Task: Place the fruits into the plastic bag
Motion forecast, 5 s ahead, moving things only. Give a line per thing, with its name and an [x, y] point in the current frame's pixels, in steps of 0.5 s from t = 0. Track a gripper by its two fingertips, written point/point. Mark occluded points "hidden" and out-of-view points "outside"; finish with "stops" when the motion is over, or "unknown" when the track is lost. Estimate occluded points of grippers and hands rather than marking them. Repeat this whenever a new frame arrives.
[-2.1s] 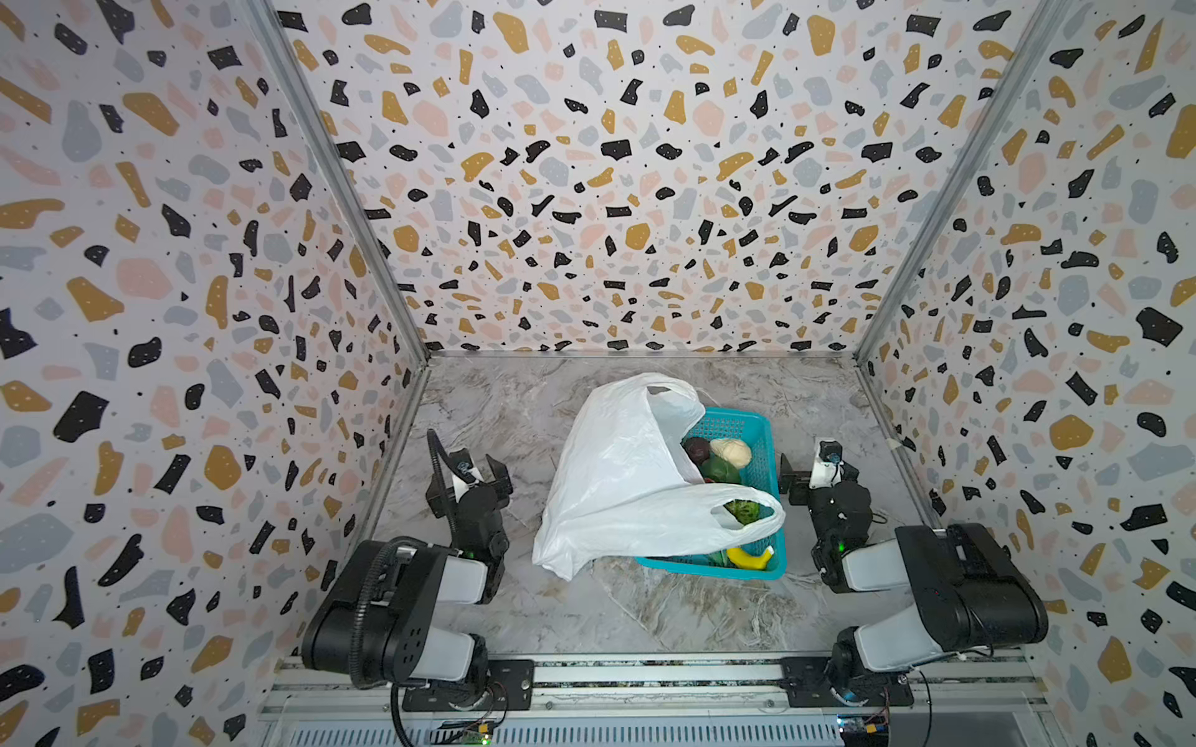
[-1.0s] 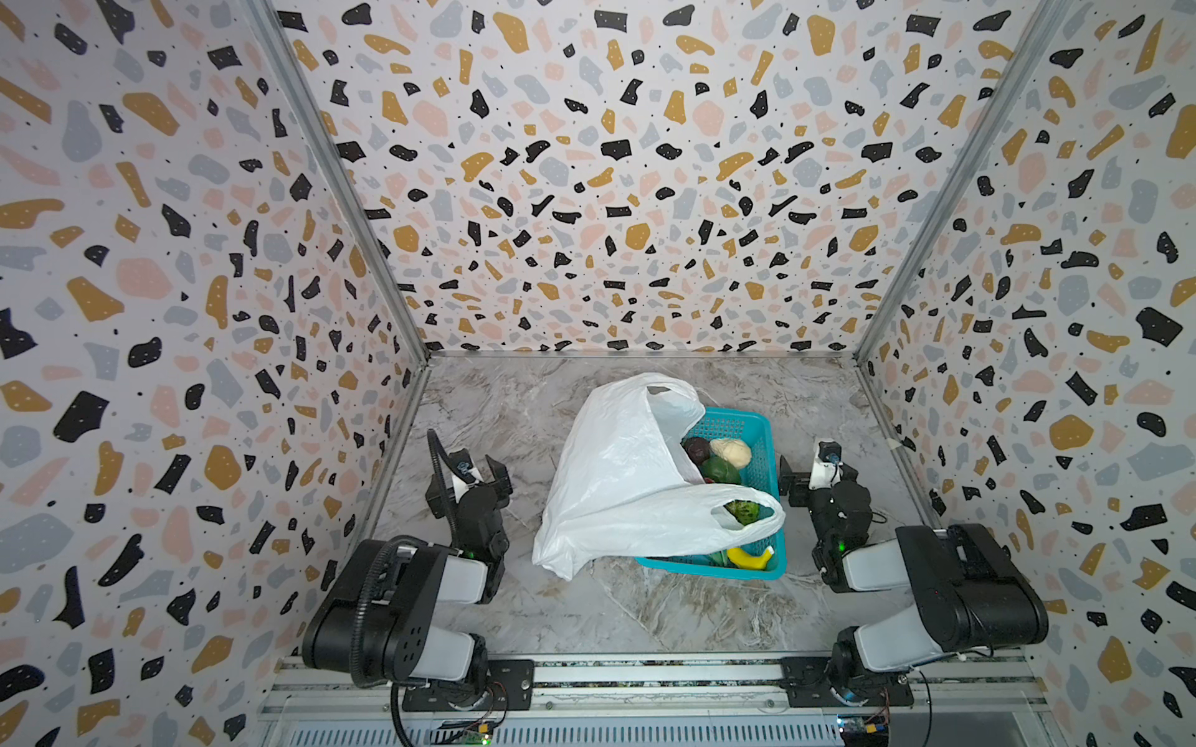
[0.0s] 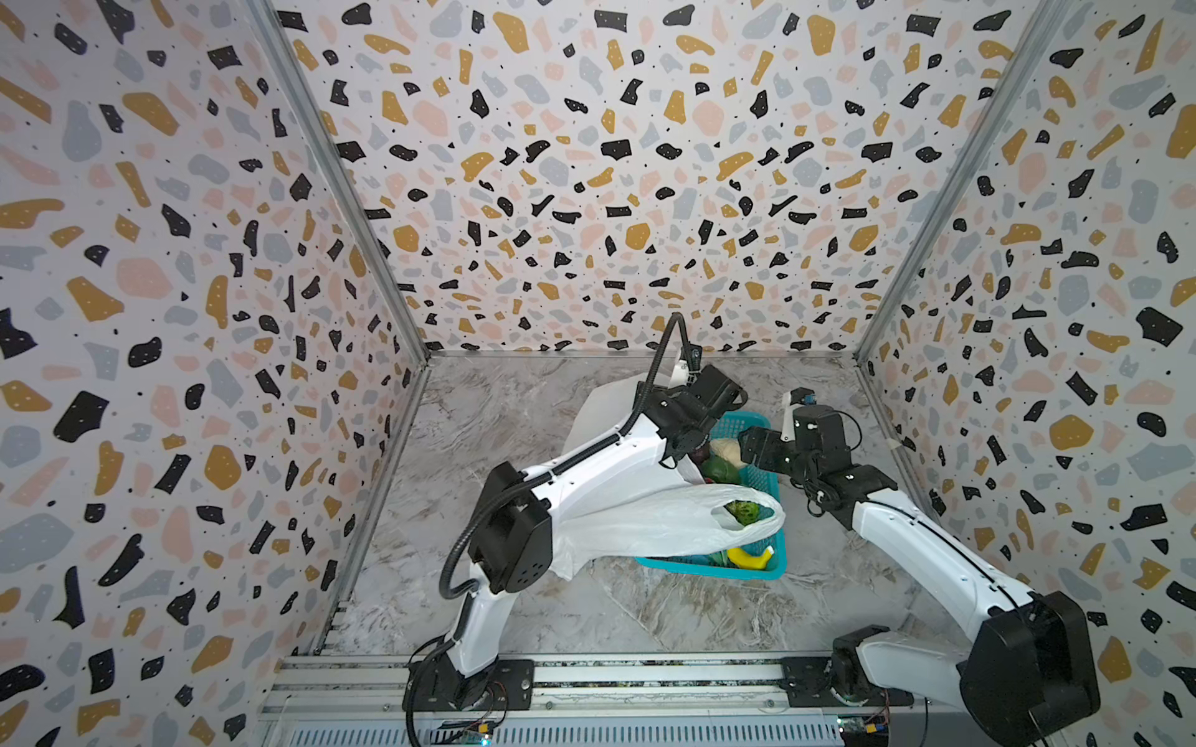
white plastic bag: [632, 478] [628, 484] [625, 488] [622, 479] [618, 470] [611, 474] [604, 477] [593, 474] [582, 474] stops
robot's left gripper: [646, 391]/[692, 398] [629, 411]/[670, 421] [616, 407]/[661, 415] [628, 426]/[630, 427] [595, 396]/[596, 396] [598, 402]/[598, 402] [596, 396]/[596, 396] [575, 395]/[575, 395] stops
robot's right gripper: [742, 435]/[781, 445] [730, 444]/[767, 451] [724, 448]/[760, 455] [724, 449]/[760, 455] [729, 423]/[766, 429] [721, 436]/[758, 439] [680, 503]/[718, 494] [674, 500]/[714, 485] [683, 469]/[723, 456] [669, 501]/[707, 485] [661, 508]/[699, 491]

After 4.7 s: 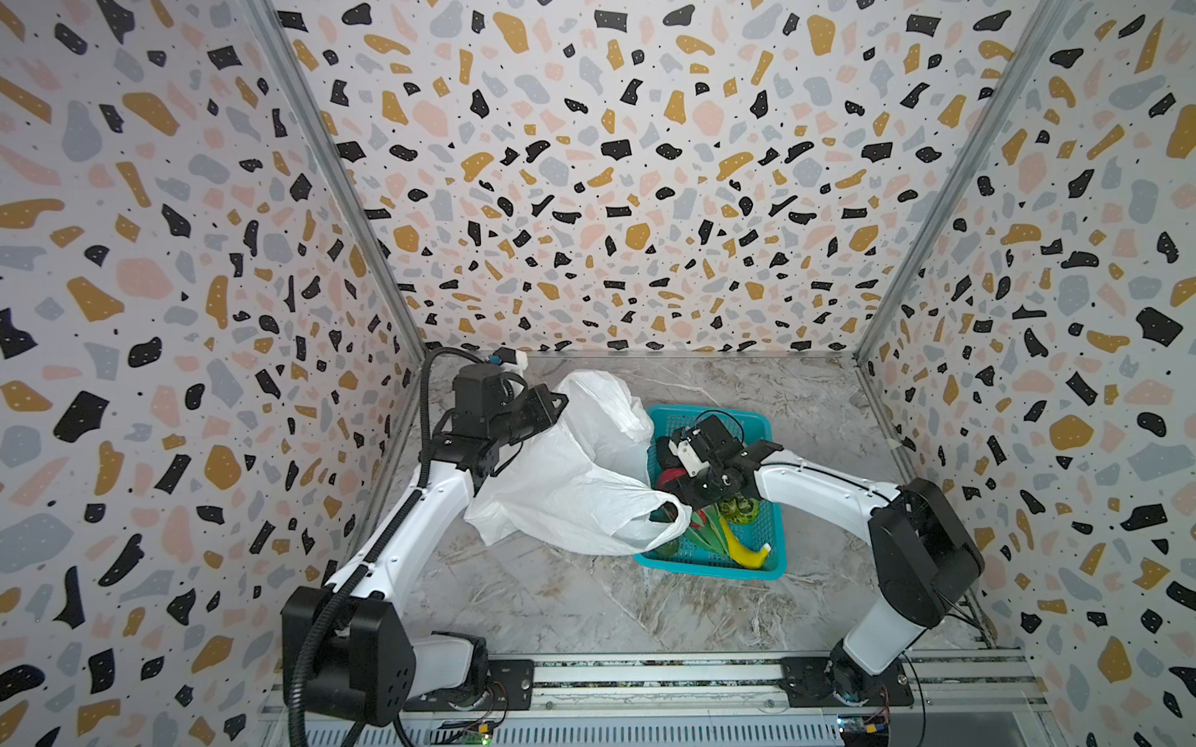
white plastic bag: [579, 474] [579, 474] [579, 474] [567, 477] [568, 474] [572, 478] [573, 482] [566, 468] [598, 427] [649, 423] [645, 467]
red dragon fruit with green leaves: [686, 504] [680, 499] [699, 435] [628, 473] [609, 446] [601, 439] [593, 448] [591, 445] [644, 390] [679, 376] [658, 429]
robot's left gripper: [567, 396]/[567, 396] [568, 395]/[568, 395] [568, 395]/[568, 395] [568, 395]/[568, 395] [571, 394]/[571, 394] [587, 401]/[588, 401] [586, 399]/[586, 399] [573, 376]/[573, 376] [594, 367]/[594, 367] [624, 352]/[624, 352] [636, 387]/[636, 387]
robot's right gripper: [666, 504]/[704, 488] [667, 505]/[693, 493] [691, 441]/[726, 431] [609, 497]/[630, 465] [584, 465]/[610, 440] [589, 446]/[615, 427] [564, 469]/[584, 450] [575, 463]/[598, 451] [619, 401]/[639, 390] [673, 385]/[699, 372] [649, 449]/[673, 431]

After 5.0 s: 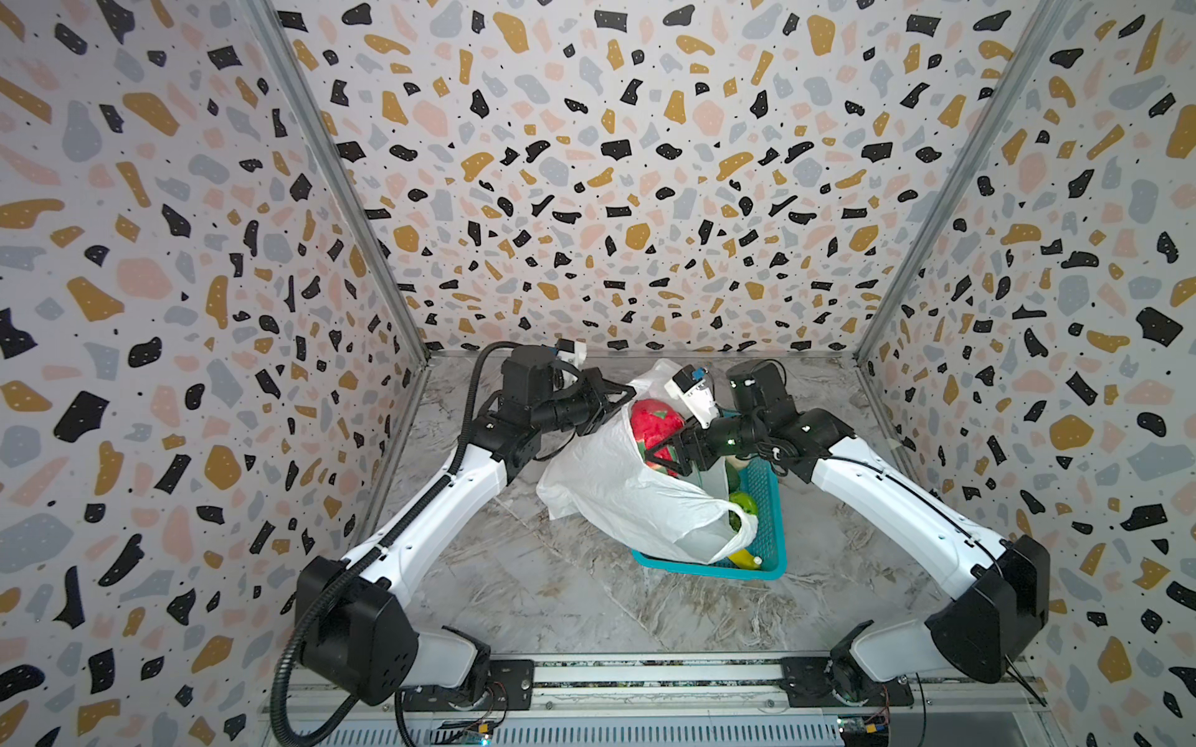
red dragon fruit with green leaves: [656, 433] [660, 459] [638, 456] [622, 456] [613, 467] [608, 478] [606, 482] [605, 482] [605, 482] hidden hidden
robot's left gripper: [635, 389]/[635, 389] [634, 398]/[634, 398] [633, 399]/[633, 399] [620, 398]/[620, 398] [618, 410]/[618, 410] [594, 411]/[594, 411] [595, 403]/[595, 403] [585, 404]/[585, 404] stops
robot's right gripper: [648, 453]/[671, 434] [655, 485]/[676, 463] [622, 480]/[644, 459] [603, 470]/[626, 462] [593, 471]/[620, 462] [599, 453]/[625, 437] [633, 441]/[658, 427] [617, 490]/[642, 472] [610, 512]/[634, 484] [618, 467]/[647, 431] [640, 418]/[683, 391]

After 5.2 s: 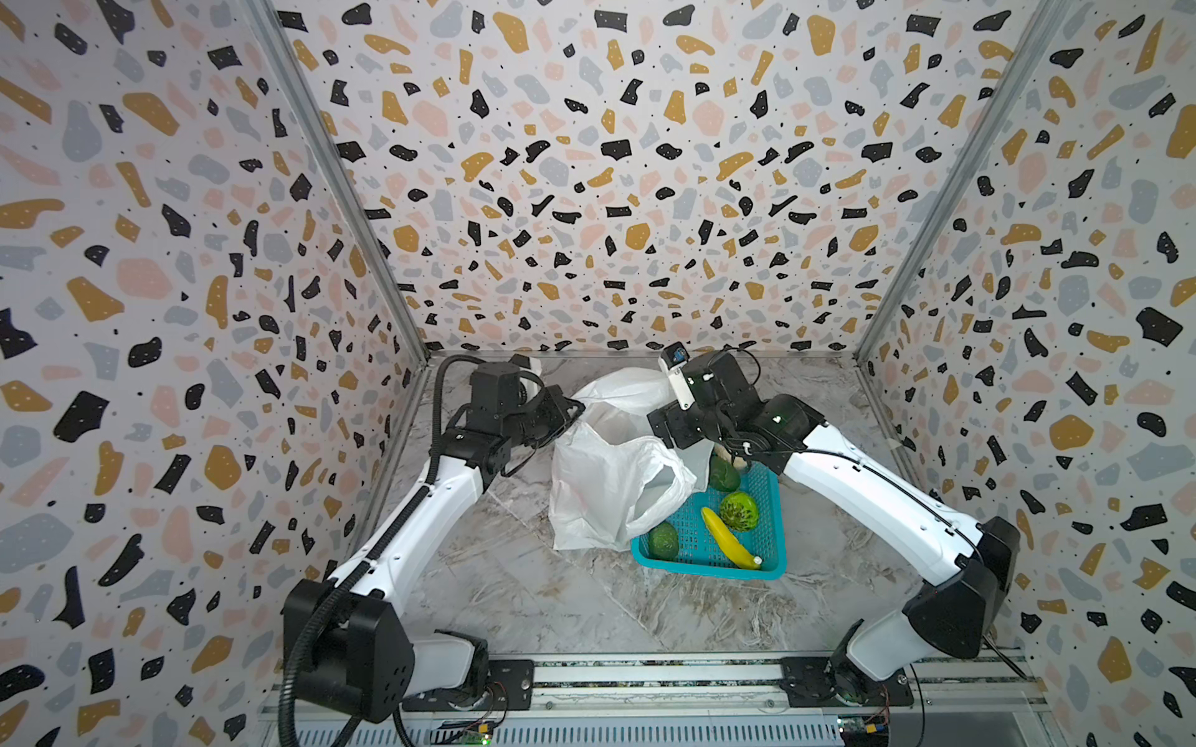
bumpy light green fruit: [740, 510] [740, 510] [740, 510] [740, 510] [735, 512] [730, 493] [719, 420] [656, 438] [644, 487] [640, 507] [639, 510]
robot's right gripper: [652, 418]/[698, 395] [687, 429]/[731, 409] [729, 438]/[771, 437] [712, 494]/[749, 486] [715, 512]/[745, 504] [711, 505]/[738, 499] [723, 403]/[753, 398] [631, 449]/[652, 428] [609, 493]/[625, 473] [603, 509]/[628, 478] [629, 470]/[656, 437]

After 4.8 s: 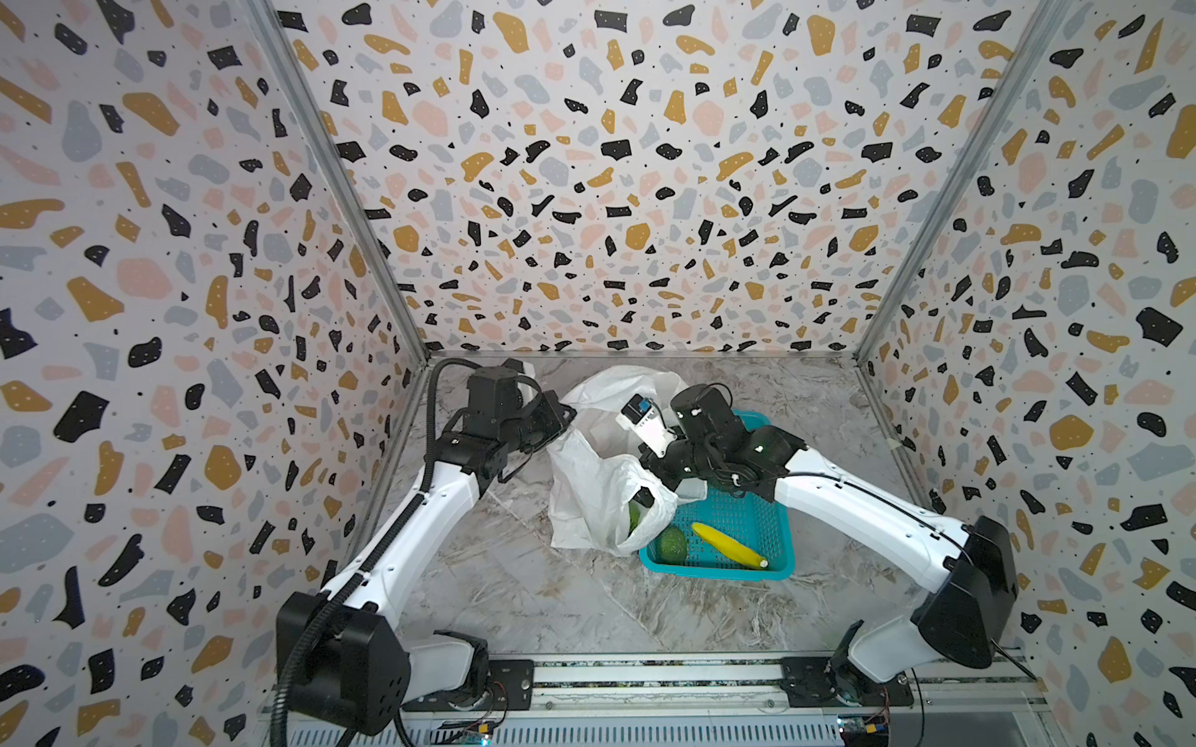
yellow banana: [729, 547] [729, 547] [729, 547] [732, 547] [737, 533] [739, 470] [693, 438] [657, 479] [633, 504] hidden hidden
robot's right gripper: [612, 485]/[639, 451] [662, 443]/[692, 418] [718, 469]/[754, 459] [694, 548]/[722, 533] [702, 541]/[718, 533] [724, 451]/[737, 449] [638, 444]/[647, 434] [596, 469]/[604, 459] [639, 423]/[666, 412] [629, 405]/[655, 396] [665, 436]/[689, 424]

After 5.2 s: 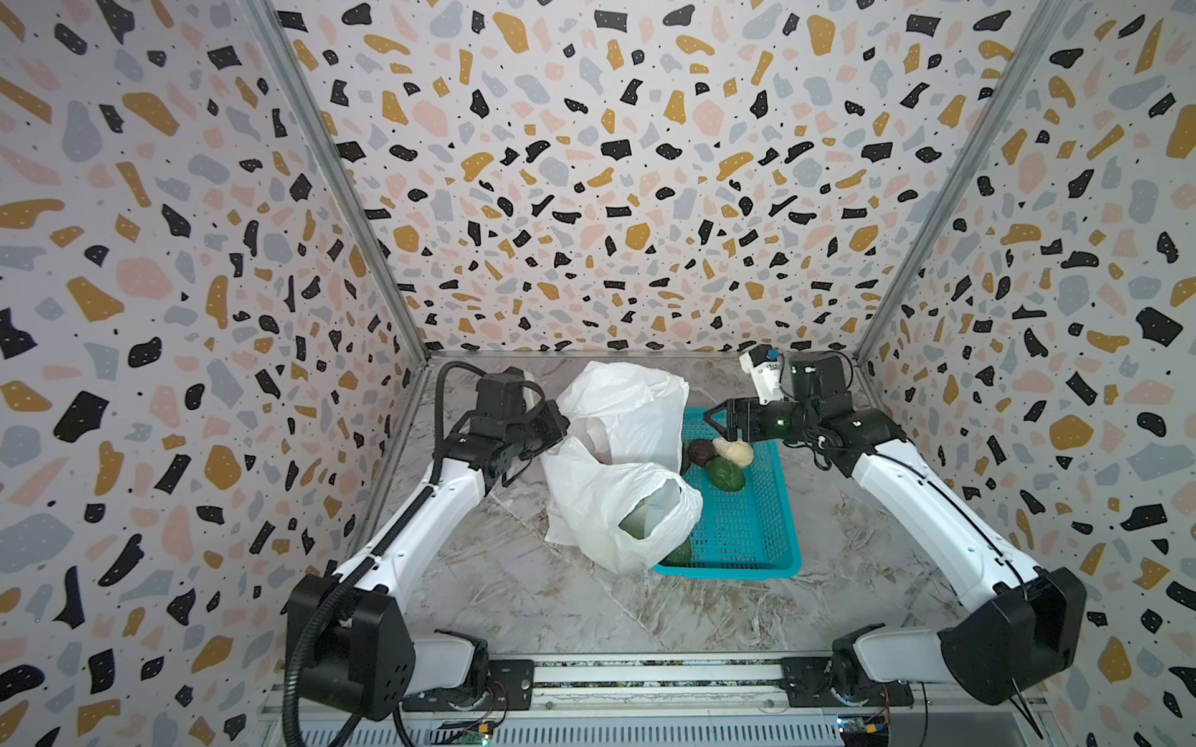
dark green avocado: [725, 474] [725, 474] [714, 482] [701, 473] [664, 441] [623, 465] [613, 476] stops
round green avocado: [676, 545] [676, 545] [676, 545] [676, 545] [676, 545] [676, 545] [676, 545] [676, 545] [676, 545] [689, 492] [652, 447]
robot's right gripper: [702, 417]/[733, 414] [708, 465]/[740, 466] [692, 481]/[724, 479] [700, 474]/[722, 473] [658, 441]/[677, 430] [592, 472]/[615, 456] [652, 429]/[682, 414] [691, 496]/[721, 488] [668, 555]/[690, 542] [683, 520]/[701, 511] [643, 455]/[661, 441]

